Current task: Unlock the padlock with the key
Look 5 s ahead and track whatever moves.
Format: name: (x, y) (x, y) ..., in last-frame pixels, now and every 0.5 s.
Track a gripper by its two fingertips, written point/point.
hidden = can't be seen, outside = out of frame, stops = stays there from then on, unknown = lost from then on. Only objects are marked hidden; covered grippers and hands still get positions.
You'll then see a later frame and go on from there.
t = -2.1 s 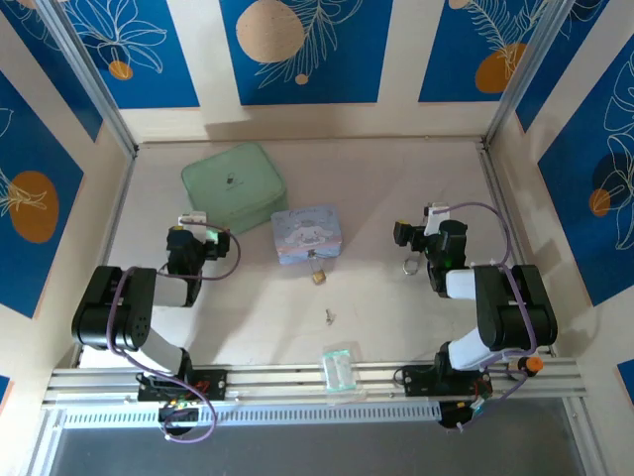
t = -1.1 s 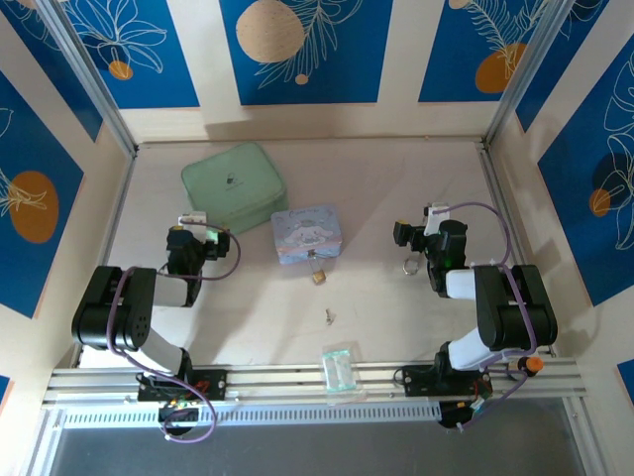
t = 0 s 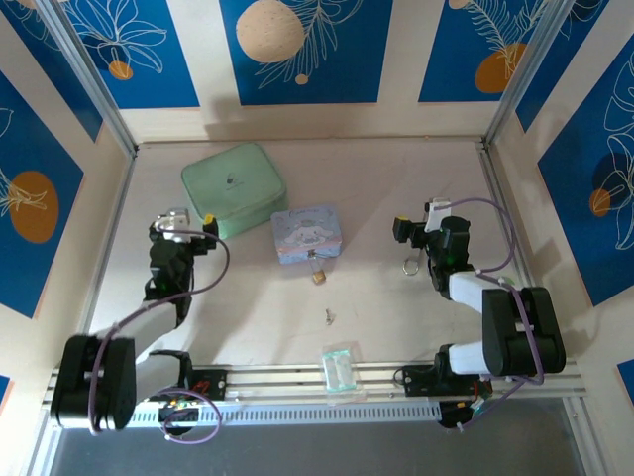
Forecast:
small metal key: (329, 316) (329, 316) (329, 316) (329, 316) hidden hidden hidden (325, 312) (326, 303) (326, 294) (327, 289)
robot's left gripper: (170, 219)/(207, 217) (189, 226)/(209, 211) (241, 254)/(264, 241) (264, 281)/(291, 271) (269, 284)/(295, 274) (271, 285)/(297, 274) (271, 286)/(297, 275) (275, 285)/(297, 276) (303, 284)/(318, 280) (312, 284)/(321, 280) (304, 281)/(315, 274)
robot's right gripper: (402, 218)/(435, 217) (411, 197)/(439, 205) (349, 256)/(377, 256) (323, 297)/(344, 292) (323, 315)/(337, 312) (323, 321)/(338, 317) (332, 319)/(337, 317) (334, 317)/(334, 317) (326, 301)/(326, 301) (330, 294)/(330, 294) (330, 296)/(330, 296)

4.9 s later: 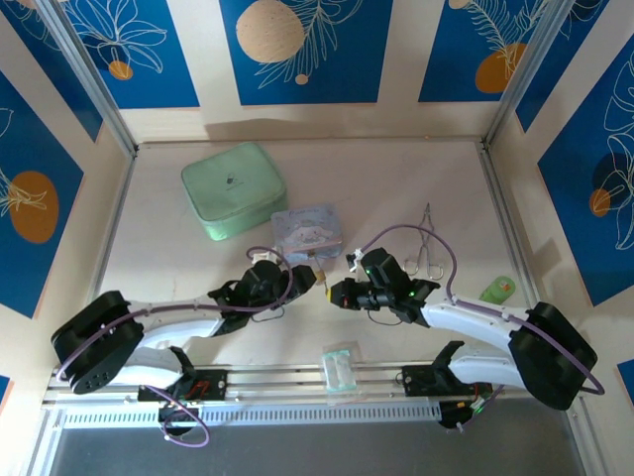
small metal key: (327, 289) (327, 288) (328, 283) (326, 268) (323, 256) (319, 255) (320, 256) (321, 258) (322, 259) (325, 260) (332, 261)
robot's left gripper: (304, 282)/(314, 275) (323, 282)/(332, 278) (327, 282)/(327, 282) (326, 266)/(326, 266) (320, 252)/(320, 252) (318, 252)/(318, 252) (320, 250)/(320, 250) (321, 249)/(321, 249) (321, 249)/(321, 249) (320, 252)/(321, 249) (295, 266)/(314, 251)
robot's right gripper: (330, 295)/(330, 295) (331, 294)/(331, 294) (332, 292)/(332, 292) (330, 266)/(347, 275) (325, 254)/(331, 260) (321, 256)/(323, 258) (322, 256)/(323, 258) (322, 258)/(323, 259) (324, 259)/(324, 259) (325, 261)/(325, 261) (329, 266)/(329, 266)

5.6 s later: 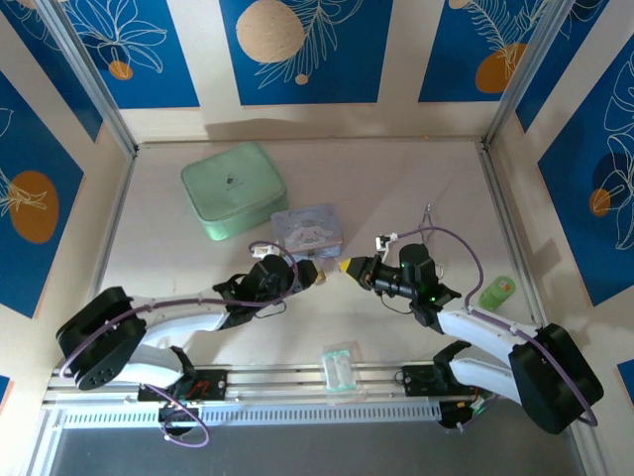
small metal key: (339, 263) (342, 268) (346, 273) (348, 277) (343, 280) (337, 281) (332, 280) (325, 278) stops
robot's left gripper: (296, 275)/(312, 267) (311, 269)/(329, 266) (304, 274)/(322, 271) (308, 272)/(321, 269) (315, 271)/(320, 269) (321, 271)/(324, 270) (314, 269)/(316, 266) (309, 262)/(311, 260) stops
robot's right gripper: (344, 265)/(344, 265) (350, 273)/(350, 273) (353, 276)/(353, 276) (353, 278)/(353, 278) (347, 282)/(347, 282) (342, 283)/(342, 283) (339, 281)/(339, 281) (330, 279)/(330, 279) stops

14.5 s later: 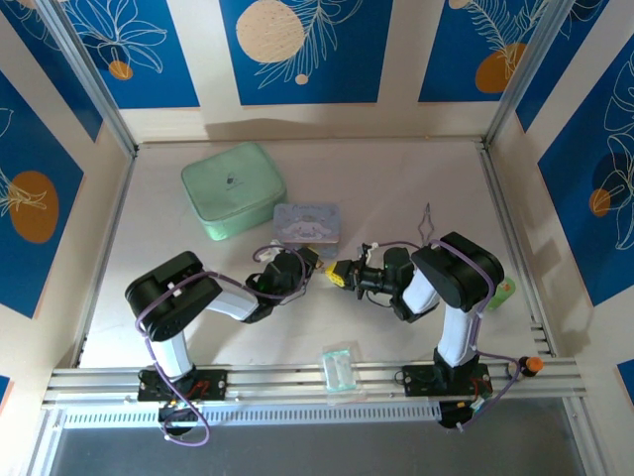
small metal key: (325, 269) (324, 269) (325, 273) (323, 281) (321, 285) (318, 288) (317, 287) (316, 287) (316, 283) stops
brass padlock: (316, 261) (316, 263) (317, 267) (317, 273) (314, 277) (312, 280) (311, 280) (310, 279) (310, 275) stops
lavender cartoon tin box: (306, 231) (306, 233) (308, 235) (309, 239) (310, 242) stops
robot's left gripper: (316, 257)/(317, 254) (317, 261)/(317, 258) (318, 265)/(319, 262) (317, 271)/(318, 268) (316, 275)/(317, 273) (313, 277)/(315, 275) (314, 277)/(316, 275) (314, 277)/(316, 275) (315, 274)/(316, 272) stops
robot's right gripper: (327, 269)/(327, 269) (326, 270)/(326, 270) (329, 273)/(330, 275) (334, 274)/(352, 279) (336, 271)/(359, 258) (325, 292)/(344, 272) (318, 292)/(327, 278) (318, 292)/(323, 283) (321, 287)/(323, 285) (321, 285)/(324, 282) (324, 282)/(332, 276)

